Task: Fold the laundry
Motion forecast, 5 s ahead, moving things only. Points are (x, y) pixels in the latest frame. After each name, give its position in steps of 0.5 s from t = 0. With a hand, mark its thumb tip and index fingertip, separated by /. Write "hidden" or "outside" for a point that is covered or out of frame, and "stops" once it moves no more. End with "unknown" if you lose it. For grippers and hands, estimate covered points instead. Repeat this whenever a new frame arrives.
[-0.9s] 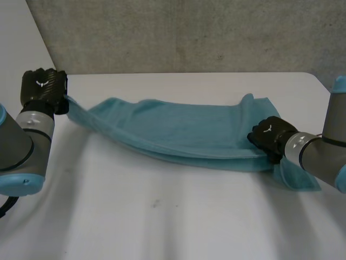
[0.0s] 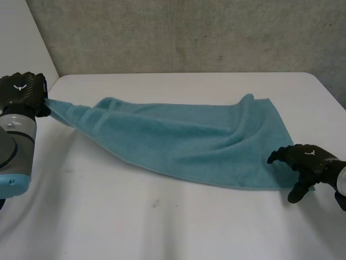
teal towel: (193, 141) (194, 141) (194, 140) (190, 136) (197, 140) (200, 139) (199, 136) (199, 136) (199, 136) (203, 137) (220, 141)
left hand: (48, 109)/(45, 97) (53, 113)/(51, 101) (54, 114)/(51, 102) (45, 124)/(46, 112) (63, 120)/(67, 108) (82, 121)/(88, 96) (89, 121)/(97, 77) (92, 135)/(96, 86) (96, 146)/(96, 97) stops
right hand: (291, 200)/(269, 161) (295, 194)/(280, 166) (297, 180)/(288, 164) (335, 148)/(329, 136) (331, 134)/(322, 118) (316, 124)/(307, 97) (308, 125)/(301, 86) (313, 143)/(307, 113) (316, 156)/(311, 138) (319, 145)/(314, 134) (300, 105)/(293, 92)

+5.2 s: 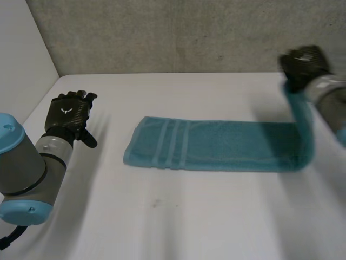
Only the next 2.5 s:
teal towel: (227, 142) (193, 145) (193, 145) (197, 146) (189, 148) (182, 150)
left hand: (95, 146)/(96, 95) (94, 145)/(95, 95) (133, 136)/(143, 88) (130, 149)/(141, 104) (118, 137)/(127, 87) (143, 152)/(151, 106)
right hand: (292, 89)/(285, 76) (139, 161)/(114, 134) (241, 159)/(227, 118) (257, 150)/(246, 123) (201, 151)/(181, 119) (185, 161)/(169, 123)

